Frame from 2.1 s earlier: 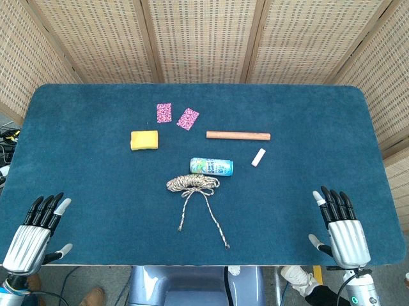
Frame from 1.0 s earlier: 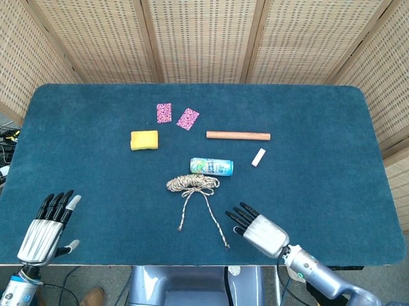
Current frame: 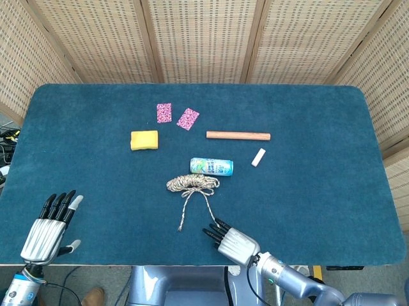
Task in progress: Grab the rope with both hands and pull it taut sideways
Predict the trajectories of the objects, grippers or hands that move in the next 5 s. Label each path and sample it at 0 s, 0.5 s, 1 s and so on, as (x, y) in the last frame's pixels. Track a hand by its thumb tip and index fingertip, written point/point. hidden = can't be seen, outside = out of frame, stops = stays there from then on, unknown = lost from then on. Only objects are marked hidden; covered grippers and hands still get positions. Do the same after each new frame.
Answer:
left robot hand: (79, 241)/(82, 196) (80, 241)/(82, 196) (80, 241)/(82, 197) (80, 241)/(83, 196) (81, 241)/(83, 196) (81, 241)/(84, 196) (81, 241)/(84, 196) (82, 241)/(87, 197) (106, 232)/(121, 194) (147, 219)/(158, 203) (174, 216)/(178, 214)
right robot hand: (219, 247)/(215, 244) (233, 234)/(229, 230) (241, 224)/(235, 213) (242, 226)/(233, 208) (238, 228)/(233, 213) (238, 231)/(235, 219) (239, 229)/(237, 222) (239, 225)/(237, 222) (238, 223)/(237, 219) stops

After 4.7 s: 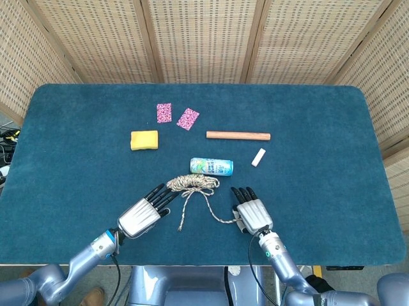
coiled speckled rope: (196, 189) (196, 189) (196, 189) (196, 189) (196, 189) (196, 189) (196, 188) (190, 186) (181, 186) stops
left robot hand: (165, 213)/(169, 210) (181, 219)/(184, 216) (186, 221)/(189, 219) (190, 223)/(193, 222) (192, 224)/(195, 223) (191, 224)/(194, 223) (183, 218)/(186, 217) (155, 201)/(158, 198) (117, 184)/(121, 180) (103, 181)/(106, 176) (98, 186)/(102, 167)
right robot hand: (238, 221)/(236, 217) (238, 221)/(236, 217) (237, 221)/(236, 217) (237, 221)/(236, 217) (238, 221)/(236, 217) (238, 221)/(236, 217) (240, 218)/(238, 214) (247, 208)/(246, 204) (264, 194)/(262, 190) (280, 186)/(278, 182) (282, 186)/(277, 169)

